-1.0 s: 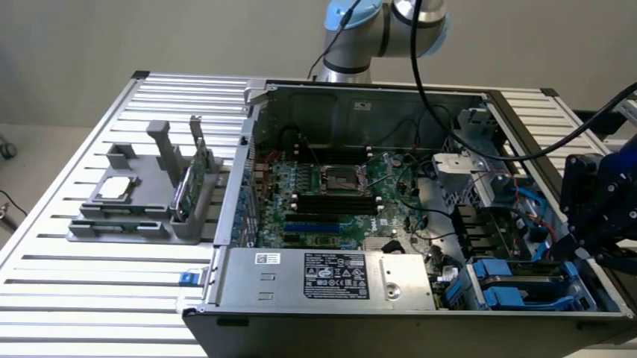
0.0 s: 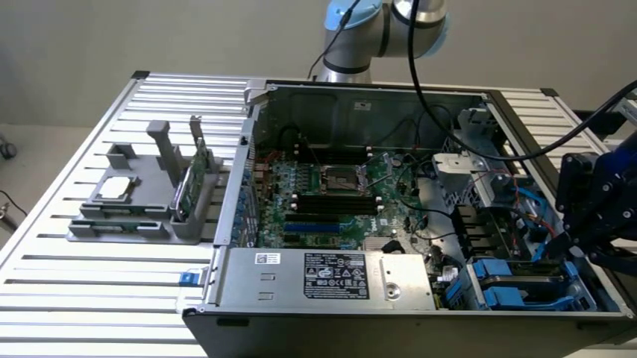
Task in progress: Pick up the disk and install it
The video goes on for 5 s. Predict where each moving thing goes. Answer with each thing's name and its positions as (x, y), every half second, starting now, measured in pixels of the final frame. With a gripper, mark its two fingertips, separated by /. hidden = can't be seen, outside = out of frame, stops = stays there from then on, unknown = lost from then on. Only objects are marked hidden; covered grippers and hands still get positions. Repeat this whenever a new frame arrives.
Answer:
gripper: (553, 254)/(553, 254) (550, 250)/(550, 250) (546, 246)/(546, 246) (543, 247)/(543, 246) (546, 249)/(546, 248) (547, 249)/(546, 249) (548, 252)/(548, 252) (552, 248)/(552, 248) (556, 241)/(556, 241) (554, 233)/(554, 232) (546, 228)/(546, 228)

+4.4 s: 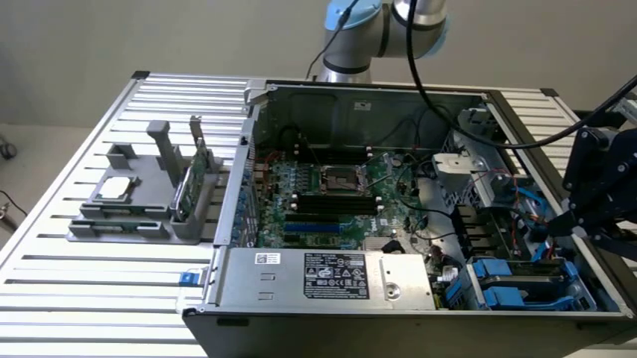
gripper: (555, 234)/(555, 234) (549, 228)/(548, 228) (530, 228)/(530, 228) (528, 228)/(527, 228) (528, 228)/(527, 228) (528, 228)/(527, 228) (528, 230)/(527, 226) (527, 229)/(519, 211) (530, 236)/(519, 213) (538, 247)/(525, 224) (542, 249)/(528, 226)

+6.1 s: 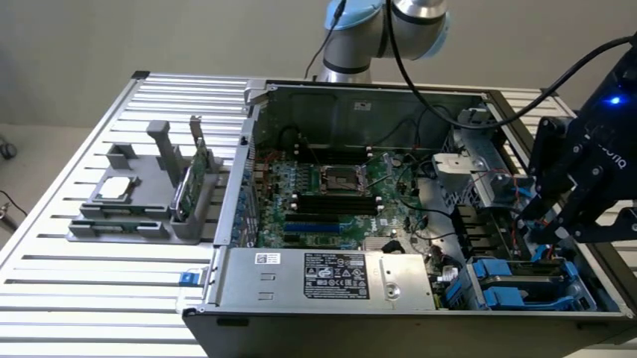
gripper: (543, 243)/(529, 222) (539, 245)/(527, 223) (535, 246)/(524, 224) (534, 245)/(523, 224) (532, 239)/(526, 227) (530, 236)/(526, 229) (526, 235)/(524, 231) (528, 240)/(525, 235) (525, 245)/(522, 239) (522, 248)/(520, 243) (521, 251)/(519, 246)

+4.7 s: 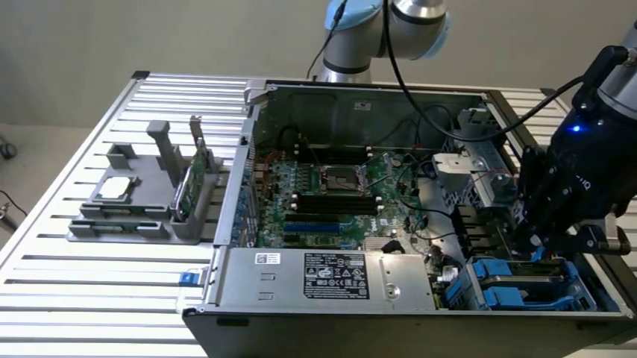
gripper: (522, 249)/(519, 244) (521, 253)/(519, 248) (523, 256)/(520, 250) (525, 259)/(522, 254) (525, 260)/(523, 255) (526, 262)/(523, 256) (526, 263)/(523, 257) (525, 263)/(523, 258) stops

